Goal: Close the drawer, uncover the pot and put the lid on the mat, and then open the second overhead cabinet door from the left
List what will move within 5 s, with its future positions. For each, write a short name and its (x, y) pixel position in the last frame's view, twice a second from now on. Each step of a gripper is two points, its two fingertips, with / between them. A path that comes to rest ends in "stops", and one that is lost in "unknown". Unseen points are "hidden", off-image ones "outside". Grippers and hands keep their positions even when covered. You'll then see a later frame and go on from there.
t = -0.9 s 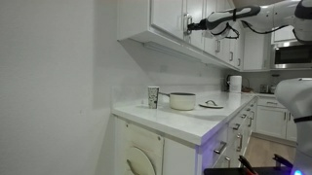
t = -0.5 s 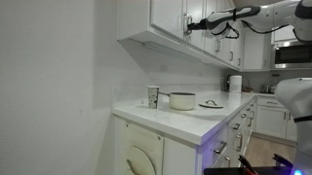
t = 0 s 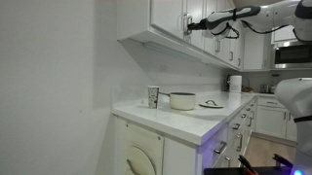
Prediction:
white cabinet door with metal handle: (195, 22) (199, 22) (206, 21) (213, 21) (212, 21) (211, 21) (210, 21) (213, 21) (217, 21) (221, 21) (221, 21)
gripper: (189, 29)/(188, 29) (198, 30)/(196, 30) (212, 30)/(208, 28) (228, 31)/(221, 28) (226, 31)/(219, 28) (225, 30)/(217, 29) (224, 30)/(216, 29) (228, 31)/(220, 29) (247, 33)/(237, 31) stops

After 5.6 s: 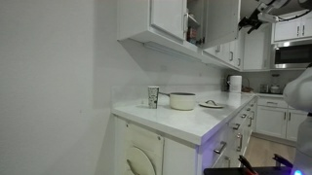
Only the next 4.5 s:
gripper: (247, 33)/(238, 31) (247, 33)/(238, 31) (248, 33)/(238, 31) (248, 34)/(239, 31) (249, 34)/(241, 31) (255, 23)/(245, 20) (261, 19)/(251, 16) (272, 14)/(260, 14) (282, 10)/(269, 13) (282, 9)/(269, 10)

